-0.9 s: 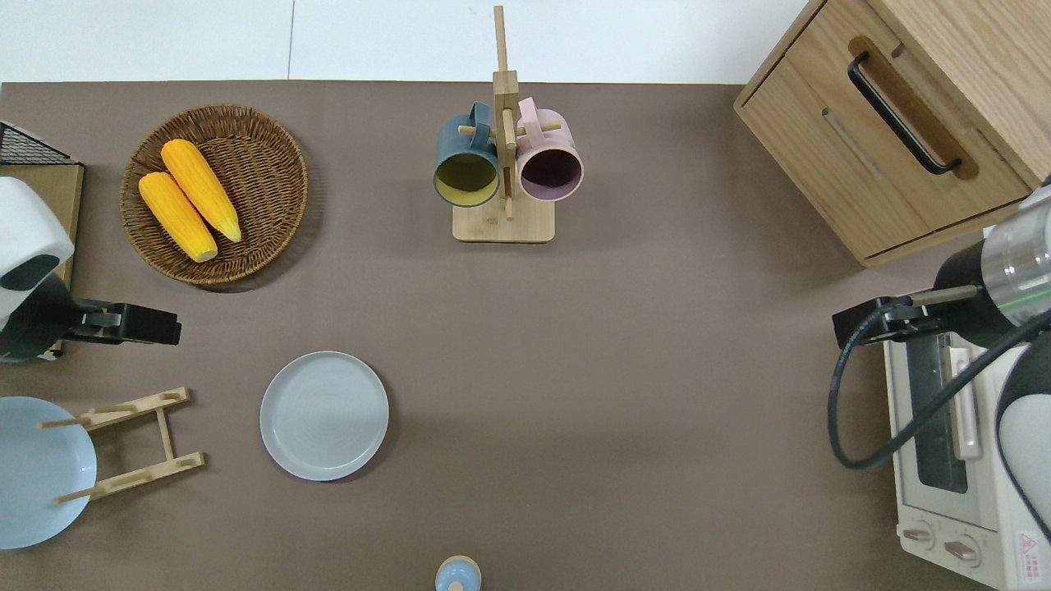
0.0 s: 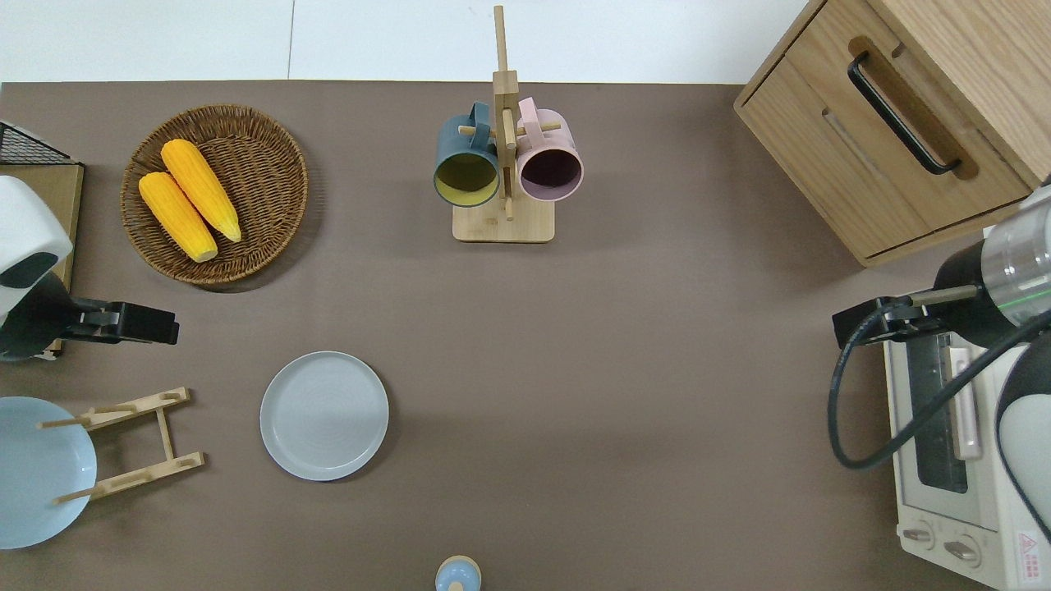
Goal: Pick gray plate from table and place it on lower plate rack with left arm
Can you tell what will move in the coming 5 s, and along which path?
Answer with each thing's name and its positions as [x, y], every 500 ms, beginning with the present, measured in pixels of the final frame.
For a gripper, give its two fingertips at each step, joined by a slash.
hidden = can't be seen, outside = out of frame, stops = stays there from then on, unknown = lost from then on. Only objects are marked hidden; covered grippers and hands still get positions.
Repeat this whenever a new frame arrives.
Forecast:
gray plate: [325, 415] [325, 415] [325, 415] [325, 415] [325, 415] [325, 415] [325, 415] [321, 415] [314, 408] [306, 395] [284, 387]
robot's left gripper: [172, 334]/[86, 330] [184, 357]/[101, 354] [218, 370]/[143, 370] [244, 387]/[175, 392] [270, 411]/[206, 416] [282, 424]/[221, 428] [288, 425]/[231, 429] [267, 423]/[260, 424] [263, 416]/[261, 416] [242, 398]/[240, 398] [211, 388]/[208, 389]

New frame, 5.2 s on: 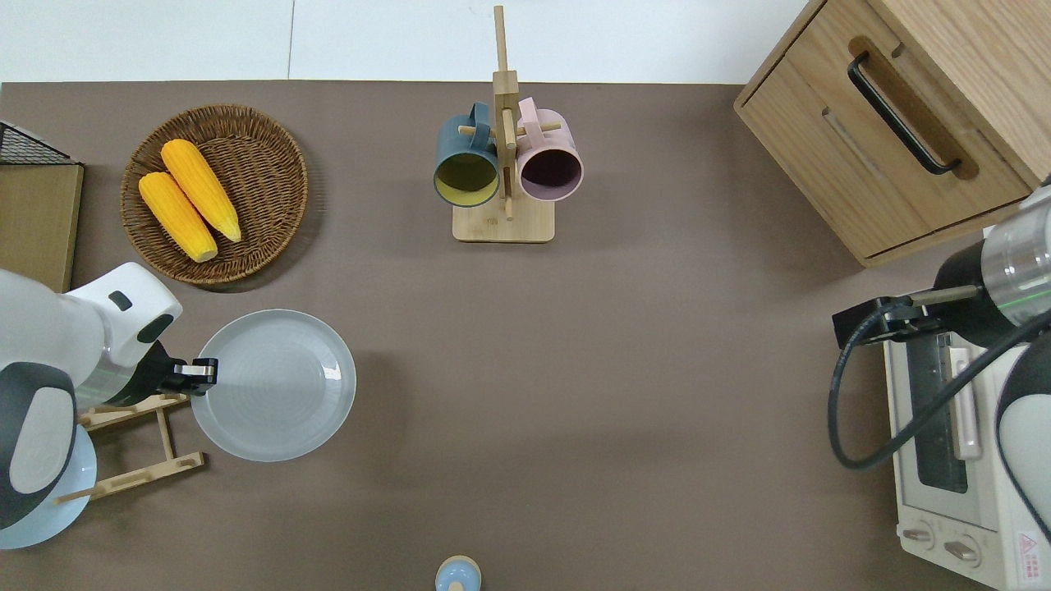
gray plate: [274, 384] [250, 387] [188, 401] [89, 430] [78, 442] [87, 446] [108, 449] [117, 442] stops
robot's left gripper: [202, 388]/[199, 388] [136, 396]/[134, 396] [36, 406]/[33, 406] outside outside [12, 453]/[9, 453] [41, 448]/[34, 448] [75, 445]/[6, 446] [105, 435]/[33, 437] [131, 404]/[60, 405] [154, 373]/[64, 378]

